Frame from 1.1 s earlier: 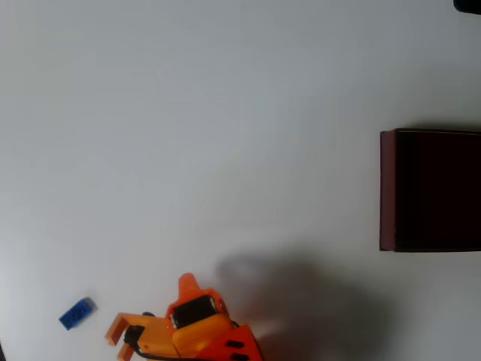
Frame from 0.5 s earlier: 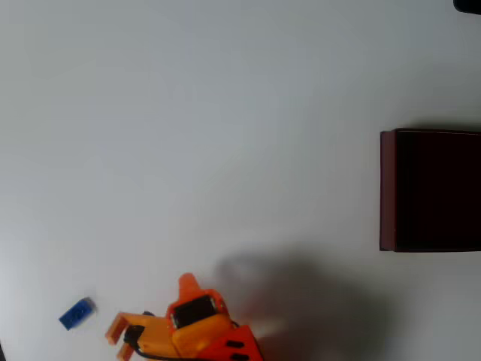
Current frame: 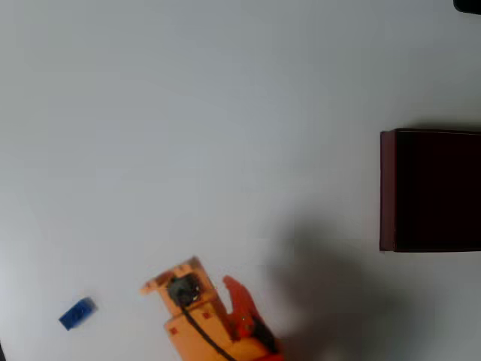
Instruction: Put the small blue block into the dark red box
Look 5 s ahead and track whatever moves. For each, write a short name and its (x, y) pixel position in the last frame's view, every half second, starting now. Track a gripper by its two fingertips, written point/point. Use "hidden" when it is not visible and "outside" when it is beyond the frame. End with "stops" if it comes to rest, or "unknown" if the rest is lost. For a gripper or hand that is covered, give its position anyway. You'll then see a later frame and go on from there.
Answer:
gripper: (207, 292)/(218, 286) (139, 331)/(170, 338) (112, 319)/(142, 338) (77, 324)/(109, 340) (60, 313)/(94, 330) (62, 309)/(95, 325) (61, 316)/(94, 331) (58, 312)/(90, 326) (61, 309)/(69, 312) (96, 306)/(104, 310) (234, 275)/(244, 278)

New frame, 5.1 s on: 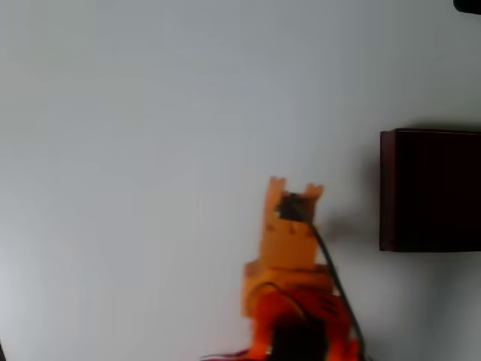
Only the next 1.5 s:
gripper: (273, 259)/(282, 261) (405, 240)/(414, 240) (417, 217)/(445, 212) (331, 225)/(334, 222)

